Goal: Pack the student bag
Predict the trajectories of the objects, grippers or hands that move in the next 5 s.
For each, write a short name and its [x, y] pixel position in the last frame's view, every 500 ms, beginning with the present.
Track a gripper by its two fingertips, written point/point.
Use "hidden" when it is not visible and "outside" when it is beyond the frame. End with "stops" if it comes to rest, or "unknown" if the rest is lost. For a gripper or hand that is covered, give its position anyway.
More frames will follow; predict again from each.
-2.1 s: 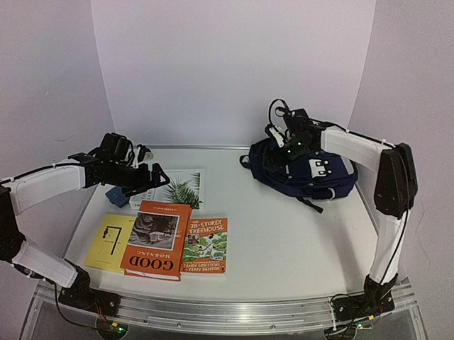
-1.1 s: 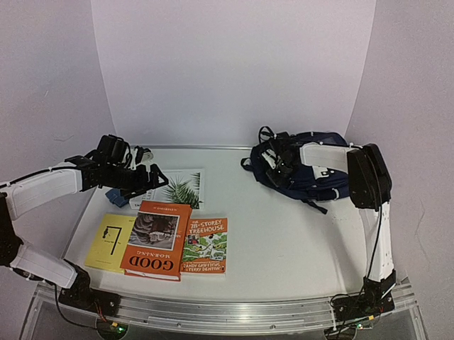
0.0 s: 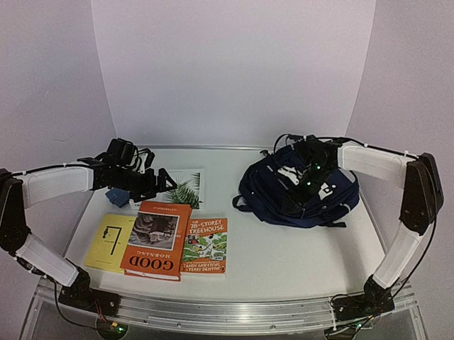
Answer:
navy backpack: [299, 188] [299, 188] [301, 189] [301, 197] [308, 215] [310, 218] [309, 218] [304, 215] [297, 214] [295, 211] [295, 211]
left gripper: [177, 187]/[175, 189] [177, 187]/[175, 189] [177, 187]/[174, 189] [178, 187]/[176, 189] [204, 192]/[202, 194] [235, 204]/[233, 206] [256, 220]/[253, 224] [258, 222]/[255, 225] [250, 214]/[247, 218] [257, 227]/[253, 231] [260, 229]/[255, 234]
right gripper: [283, 208]/[295, 214] [269, 185]/[279, 194] [276, 191]/[282, 196] [295, 197]/[300, 201] [311, 226]/[315, 229] [315, 228]/[319, 231] [313, 226]/[317, 228] [305, 210]/[310, 213] [298, 206]/[302, 209] [293, 200]/[296, 203] [292, 200]/[295, 203]

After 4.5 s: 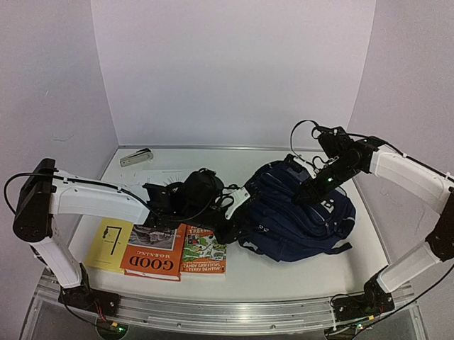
left gripper: [257, 227]/[253, 231] [260, 229]/[255, 233] [262, 229]/[257, 234] [263, 228]/[258, 233] [264, 228]/[259, 232] [263, 234]/[259, 238] [254, 231]/[250, 235] [250, 219]/[247, 222] [258, 217]/[256, 220] [263, 214]/[260, 217] [264, 211]/[262, 213]
right gripper: [293, 200]/[297, 203] [292, 200]/[296, 203] [291, 200]/[295, 202] [291, 199]/[294, 202] [290, 199]/[294, 202] [290, 199]/[294, 202] [291, 200]/[295, 203] [292, 196]/[298, 200] [286, 201]/[297, 205] [280, 211]/[288, 215] [277, 212]/[283, 216]

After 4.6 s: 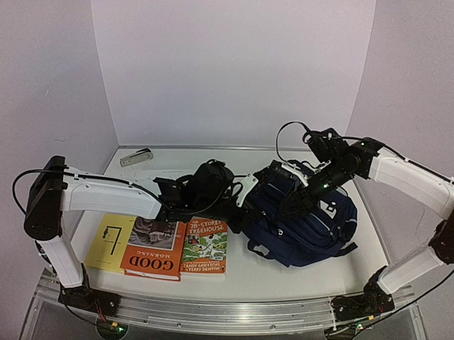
navy backpack: [299, 214] [300, 213] [300, 212] [300, 212] [302, 212] [304, 213] [300, 213] [297, 211] [298, 208] [295, 207] [291, 208]
left gripper: [263, 213]/[261, 216] [264, 210]/[262, 213] [265, 207]/[263, 209] [266, 204]/[264, 207] [268, 202]/[266, 204] [261, 200]/[260, 202] [247, 192]/[246, 195] [241, 182]/[240, 185] [242, 171]/[240, 174] [232, 174]/[230, 176] [232, 187]/[229, 192]
right gripper: [279, 212]/[286, 217] [277, 212]/[283, 216] [276, 211]/[280, 215] [276, 210]/[280, 213] [281, 209]/[284, 212] [284, 210]/[286, 213] [290, 210]/[293, 212] [295, 206]/[298, 208] [296, 202]/[298, 205] [284, 201]/[287, 204] [272, 202]/[275, 205]

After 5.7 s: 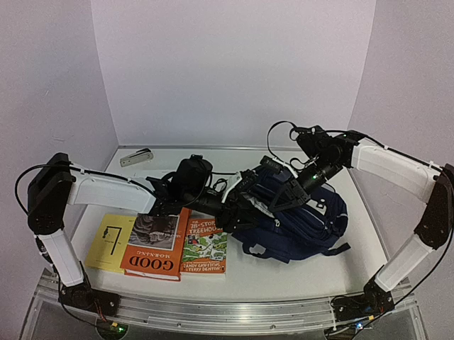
navy backpack: [290, 212] [292, 211] [293, 209] [290, 194] [288, 190] [288, 193] [288, 193] [288, 192] [286, 190] [283, 190] [281, 190]
left gripper: [262, 212]/[255, 225] [268, 215]/[263, 224] [275, 217]/[271, 222] [277, 201]/[274, 205] [280, 197]/[278, 200] [283, 202]/[281, 205] [284, 204]/[282, 207] [283, 203]/[281, 206] [282, 201]/[279, 204] stops
right gripper: [269, 208]/[272, 211] [277, 196]/[282, 199] [286, 184]/[291, 187] [297, 190]/[304, 194] [298, 199]/[306, 203] [294, 203]/[301, 206] [292, 205]/[297, 208] [295, 200]/[298, 203] [301, 195]/[304, 197] [307, 191]/[309, 193] [309, 189]/[310, 191]

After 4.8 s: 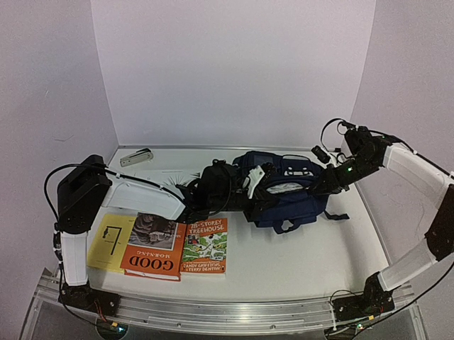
navy backpack: [282, 190] [281, 189] [279, 191] [277, 194] [277, 195] [282, 193] [291, 188] [290, 192] stops
left gripper: [279, 200]/[277, 203] [278, 199]/[276, 202] [273, 205]/[271, 208] [261, 207]/[259, 210] [254, 208]/[252, 211] [251, 206]/[249, 209] [254, 199]/[251, 202] [241, 206]/[238, 211] [211, 201]/[208, 207] [169, 195]/[160, 203] [156, 209]/[141, 220]
right gripper: [309, 190]/[311, 192] [309, 187]/[310, 189] [312, 195]/[314, 197] [322, 203]/[324, 205] [327, 207]/[329, 209] [330, 211]/[332, 213] [338, 210]/[340, 212] [329, 208]/[333, 211] [303, 195]/[313, 199] [262, 197]/[275, 201] [217, 223]/[228, 225]

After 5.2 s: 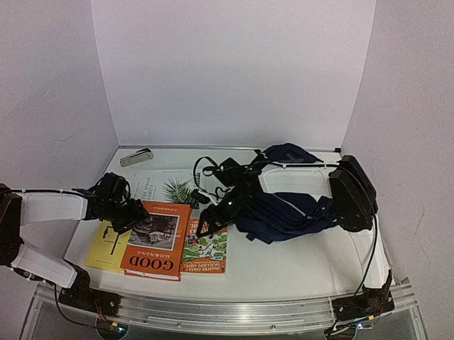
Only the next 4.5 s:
orange Good Morning book: [157, 239] [159, 235] [160, 233] [157, 233] [154, 233] [147, 236] [143, 240] [144, 240] [147, 234] [148, 231]
left gripper: [150, 215]/[132, 227] [145, 211]/[132, 220] [143, 208]/[134, 215] [141, 206]/[133, 214] [139, 204]/[132, 213] [134, 207]/[123, 219] [132, 211]/[117, 227] [135, 213]/[119, 229] [134, 205]/[123, 219] [135, 200]/[125, 213]
right gripper: [196, 235]/[206, 236] [187, 234]/[194, 235] [182, 233]/[187, 235] [179, 232]/[184, 234] [176, 231]/[181, 233] [167, 232]/[172, 235] [161, 234]/[166, 236] [163, 233]/[167, 235] [166, 232]/[170, 234] [167, 231]/[171, 233]

